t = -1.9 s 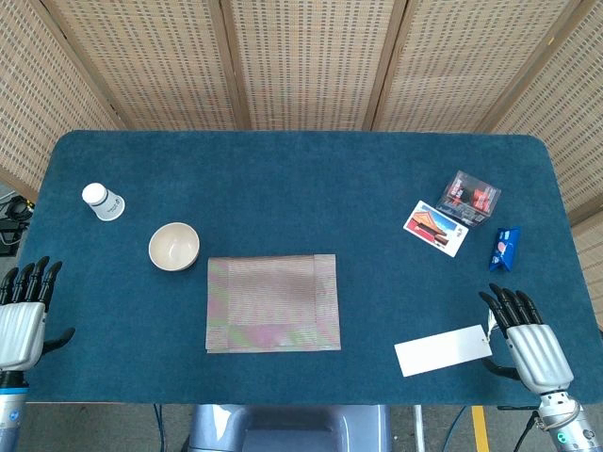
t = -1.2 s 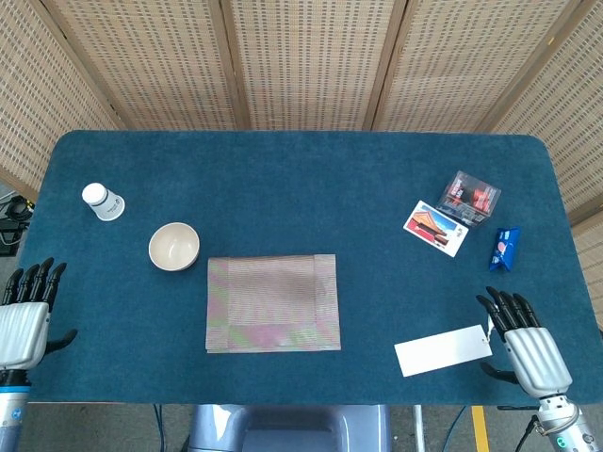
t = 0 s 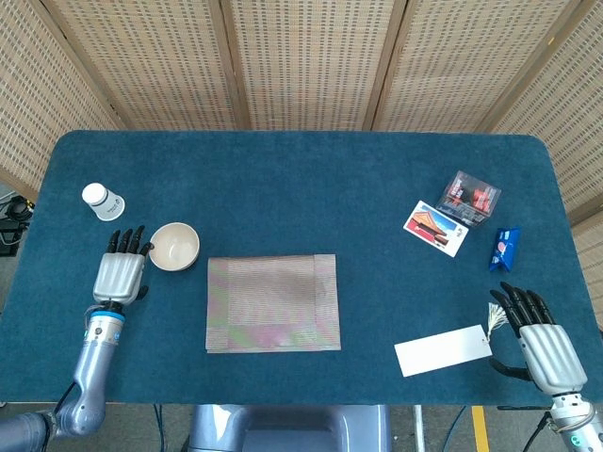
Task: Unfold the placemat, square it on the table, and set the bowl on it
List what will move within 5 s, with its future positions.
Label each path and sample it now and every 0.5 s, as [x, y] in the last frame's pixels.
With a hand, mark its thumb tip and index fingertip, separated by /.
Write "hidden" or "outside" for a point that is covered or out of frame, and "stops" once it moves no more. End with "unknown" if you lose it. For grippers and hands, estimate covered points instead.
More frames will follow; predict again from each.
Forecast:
cream bowl: [174, 247] [174, 247] [175, 249] [162, 250] [118, 270] [98, 281] [95, 286] stops
left robot hand: [147, 287]/[153, 246] [167, 280]/[172, 247] [172, 277]/[176, 252] [158, 278]/[162, 256] [115, 298]/[118, 278] [99, 310]/[102, 279] [103, 315]/[107, 278] [136, 318]/[143, 286] [178, 336]/[186, 311] [203, 349]/[212, 330] [201, 349]/[209, 331]
right robot hand: [490, 359]/[491, 291] [494, 357]/[497, 288] [494, 357]/[499, 287] [495, 358]/[499, 287] [492, 361]/[495, 291] [491, 362]/[494, 293] [492, 363]/[495, 292] [493, 363]/[498, 291] [495, 362]/[501, 290] stops

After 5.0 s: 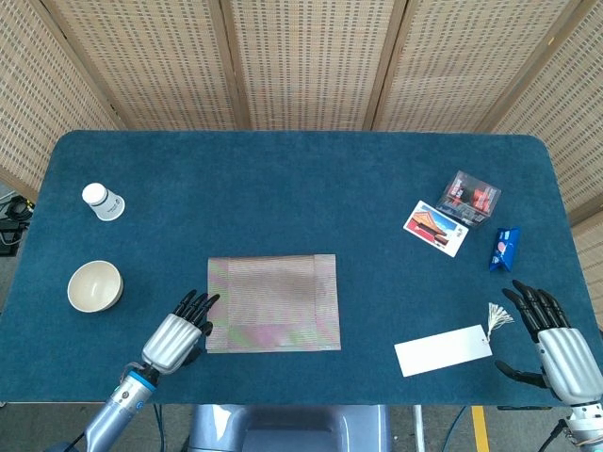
brown woven placemat: [272, 303] [272, 303] [277, 300] [279, 299] [279, 299] [281, 298] [280, 298] [278, 298] [278, 297] [275, 287] [273, 283]
left robot hand: [201, 349]/[209, 331] [206, 348]/[215, 331] [211, 347]/[220, 331] [213, 345]/[220, 331] [216, 341]/[221, 329] [223, 339]/[228, 331] [222, 333]/[227, 324] [221, 309]/[225, 300] [223, 251]/[228, 239] [212, 202]/[215, 191] [206, 188]/[208, 176]
right robot hand: [496, 362]/[503, 290] [497, 362]/[505, 289] [497, 362]/[503, 289] [496, 362]/[502, 290] [495, 362]/[502, 290] [496, 362]/[503, 289] [496, 362]/[504, 290] [503, 359]/[513, 286] [517, 347]/[533, 275] [524, 341]/[543, 269] [526, 338]/[546, 268]

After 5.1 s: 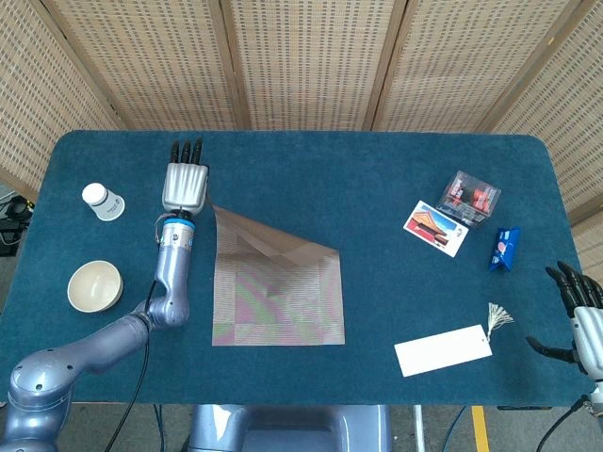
brown woven placemat: [273, 282] [276, 258] stops
left robot hand: [204, 186]/[206, 175] [207, 181]/[215, 141] [193, 212]/[195, 159] [141, 275]/[137, 218] [93, 325]/[83, 265] [85, 326]/[73, 266] stops
right robot hand: [527, 338]/[546, 268] [529, 336]/[548, 266] [521, 342]/[537, 272] [513, 349]/[522, 279] [492, 354]/[493, 286] [437, 359]/[425, 295] [365, 364]/[342, 307] [347, 356]/[326, 301] [346, 350]/[328, 296] [346, 347]/[329, 296] [341, 347]/[324, 296]

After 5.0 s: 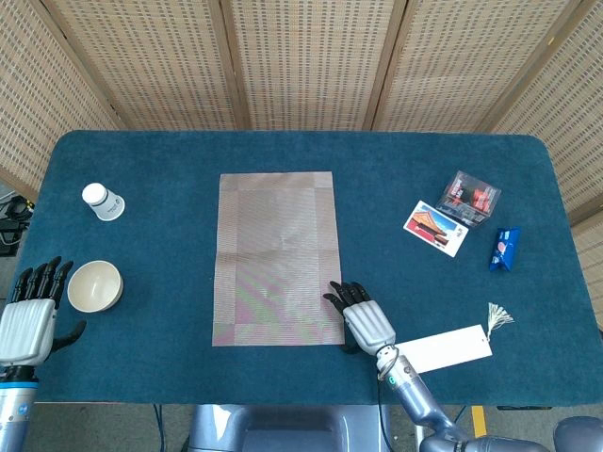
brown woven placemat: [278, 260] [278, 260] [277, 259] [277, 259] [277, 259] [280, 258] [285, 261] [317, 266] [337, 267] [342, 267] [345, 267]
left robot hand: [85, 322]/[73, 262] [85, 322]/[73, 262] [87, 323]/[74, 263] [86, 322]/[74, 263] [86, 323]/[75, 264] [88, 324]/[78, 264] [89, 324]/[79, 265] stops
right robot hand: [341, 347]/[324, 296] [330, 344]/[313, 295] [319, 336]/[308, 289] [317, 340]/[307, 311] [315, 338]/[312, 318] [320, 331]/[319, 320] [333, 327]/[332, 316] [391, 302]/[389, 290] [424, 282]/[420, 270] [433, 276]/[430, 246] [455, 298]/[464, 234]

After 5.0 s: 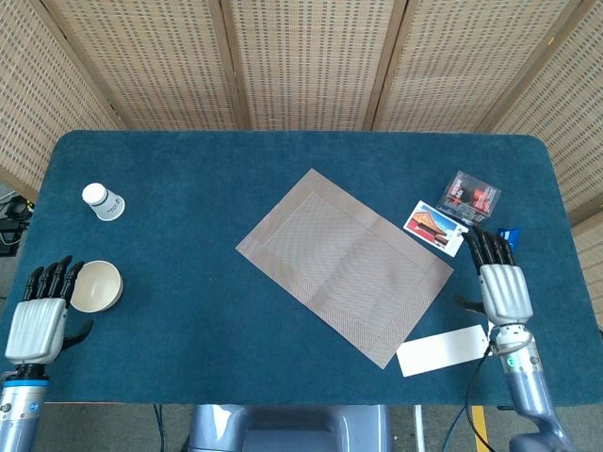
left robot hand: [91, 321]/[83, 262] [106, 311]/[101, 251] [171, 274]/[183, 212] [207, 259]/[223, 204] [228, 251]/[244, 207] [244, 247]/[259, 209] [254, 246]/[267, 215] [261, 246]/[271, 224] [259, 246]/[266, 234] [253, 245]/[259, 235] [242, 264]/[248, 253]
right robot hand: [455, 298]/[464, 234] [487, 331]/[501, 265] [492, 334]/[514, 266] [493, 337]/[515, 267] [501, 334]/[525, 260] [504, 330]/[534, 258] [507, 329]/[539, 256] [507, 328]/[538, 256] [506, 330]/[537, 257] [502, 334]/[532, 260] [499, 339]/[528, 265]

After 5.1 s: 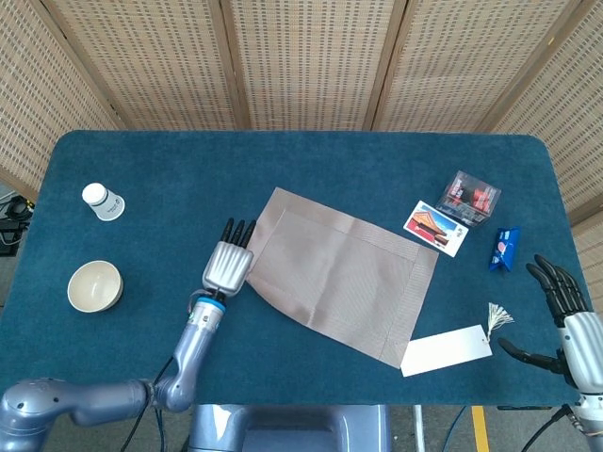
cream bowl: [95, 286] [95, 286] [95, 286] [95, 286] [95, 286] [95, 286] [95, 286] [96, 285] [105, 279] [147, 274] [228, 273]
brown woven placemat: [338, 277] [304, 292] [297, 300] stops
left robot hand: [239, 268]/[246, 258] [214, 315]/[220, 306] [212, 338]/[225, 315] [194, 343]/[216, 295] [142, 335]/[153, 293] [92, 333]/[97, 302] [74, 322]/[77, 296] [90, 313]/[91, 297] [99, 308]/[101, 297] [138, 302]/[141, 289] [213, 297]/[220, 283]
right robot hand: [498, 340]/[527, 266] [486, 347]/[510, 274] [479, 352]/[498, 279] [475, 356]/[491, 284] [469, 362]/[481, 290] [464, 369]/[471, 296] [461, 372]/[465, 300] [460, 373]/[465, 301] [460, 374]/[466, 301] [463, 374]/[471, 300] [468, 371]/[481, 297]

